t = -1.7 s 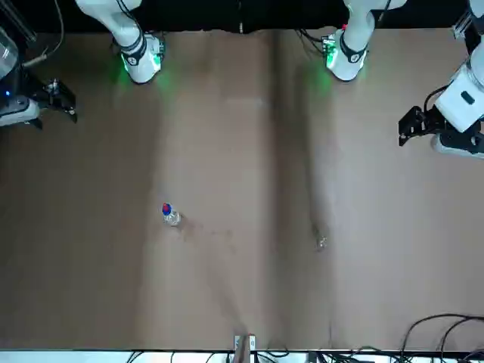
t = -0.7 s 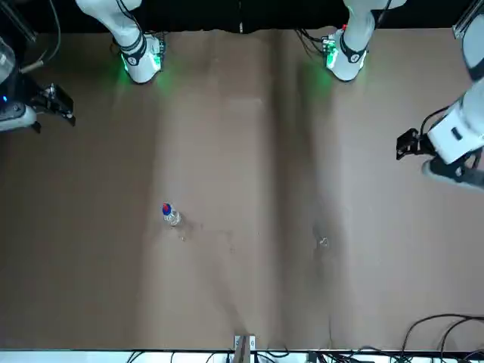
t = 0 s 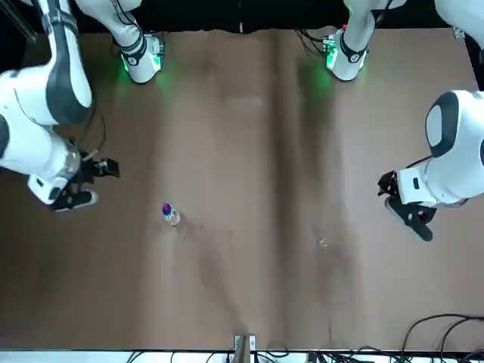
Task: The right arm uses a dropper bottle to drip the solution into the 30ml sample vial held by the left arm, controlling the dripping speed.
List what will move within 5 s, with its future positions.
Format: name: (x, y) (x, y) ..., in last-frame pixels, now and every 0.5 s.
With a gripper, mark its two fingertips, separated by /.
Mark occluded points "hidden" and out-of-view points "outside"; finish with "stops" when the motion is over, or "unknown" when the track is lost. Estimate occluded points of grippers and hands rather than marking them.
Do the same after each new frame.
left gripper: (119, 176)/(93, 182) (144, 194)/(123, 197) (169, 211)/(154, 213) (170, 210)/(157, 211) (170, 210)/(159, 210) (170, 209)/(161, 210) stops
right gripper: (379, 194)/(395, 213) (363, 207)/(374, 232) (346, 219)/(353, 251) (336, 231)/(341, 262) (328, 236)/(332, 266) (324, 237)/(329, 267) (322, 238)/(326, 266) (321, 240)/(324, 264) (320, 241)/(323, 262) (319, 239)/(322, 259) (318, 239)/(320, 257)

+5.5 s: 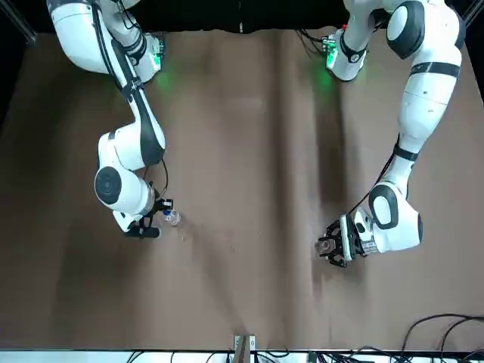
dropper with red bulb: (169, 212) (168, 211) (166, 207) (164, 206) (162, 204) (158, 201) (157, 197) (164, 194) (177, 190) (184, 188) (192, 183)
small clear glass vial: (322, 247) (321, 247) (321, 247) (306, 241) (286, 230) (268, 219) hidden hidden hidden hidden hidden
left gripper: (169, 209)/(163, 209) (169, 208)/(163, 208) (167, 204)/(161, 205) (166, 204)/(160, 204) (163, 202)/(157, 203) (159, 199)/(153, 199) (158, 196)/(152, 197) (165, 192)/(159, 193) (176, 187)/(171, 189) (182, 183)/(177, 186) (189, 178)/(185, 181)
right gripper: (318, 240)/(319, 256) (316, 242)/(318, 253) (316, 242)/(318, 253) (301, 235)/(302, 246) (281, 224)/(281, 236) (259, 208)/(259, 220) (244, 196)/(244, 207) (231, 185)/(231, 196) (224, 178)/(224, 189) stops

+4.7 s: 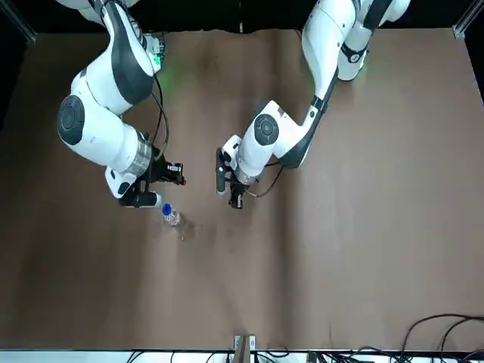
dropper with red bulb: (187, 186) (197, 180) (207, 174) (212, 177) (214, 182) (216, 182) hidden hidden hidden hidden hidden
left gripper: (185, 181)/(180, 184) (194, 175)/(190, 178) (203, 169)/(199, 172) (208, 172)/(204, 176) (211, 177)/(207, 180) (213, 177)/(209, 181) (216, 176)/(212, 180) (218, 177)/(214, 181) (219, 180)/(215, 183) stops

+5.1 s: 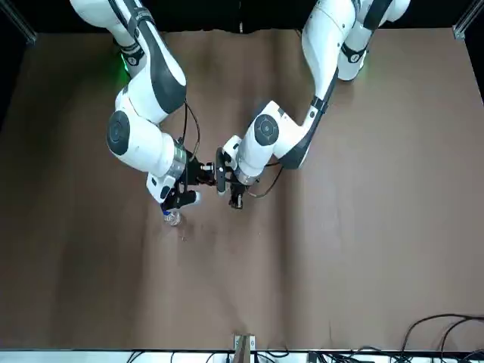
dropper with red bulb: hidden (218, 186) (215, 186) (209, 184) (198, 192) (173, 194) (153, 196) (150, 200) (155, 204) (158, 205) (160, 205)
small clear glass vial: hidden hidden hidden hidden hidden hidden (294, 235) (316, 238) (323, 241) (327, 243) (330, 247)
left gripper: (219, 181)/(215, 185) (214, 182)/(210, 186) (210, 182)/(207, 186) (205, 180)/(201, 184) (195, 187)/(190, 190) (172, 190)/(167, 192) (153, 192)/(147, 194) (151, 195)/(145, 197) (155, 201)/(149, 202) (158, 203)/(152, 204) (160, 203)/(154, 203)
right gripper: (222, 179)/(222, 191) (222, 179)/(222, 191) (223, 181)/(223, 192) (230, 188)/(230, 199) (247, 205)/(247, 216) (268, 219)/(267, 231) (289, 231)/(289, 242) (311, 233)/(310, 244) (319, 235)/(319, 246) (324, 235)/(324, 250) (326, 233)/(327, 256)

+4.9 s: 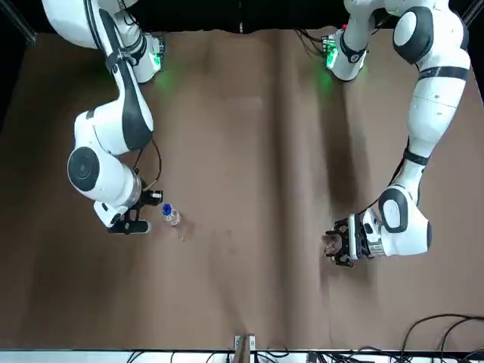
right gripper: (326, 233)/(326, 256) (330, 231)/(332, 262) (350, 226)/(355, 260) (349, 208)/(361, 243) (335, 191)/(356, 217) (339, 179)/(366, 196) (355, 170)/(387, 179) (371, 160)/(406, 163) (384, 155)/(419, 154) stops

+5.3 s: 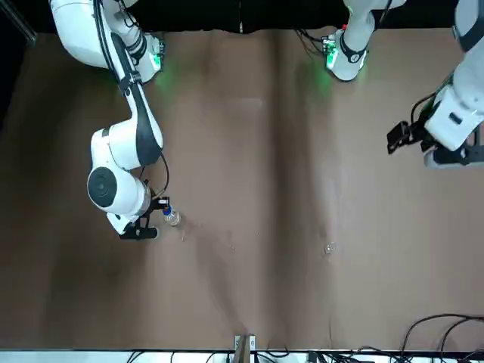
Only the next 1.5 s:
left gripper: (168, 208)/(162, 209) (164, 209)/(149, 210) (130, 188)/(109, 189) (101, 165)/(78, 167)
right gripper: (389, 154)/(423, 151) (398, 134)/(433, 132) stops

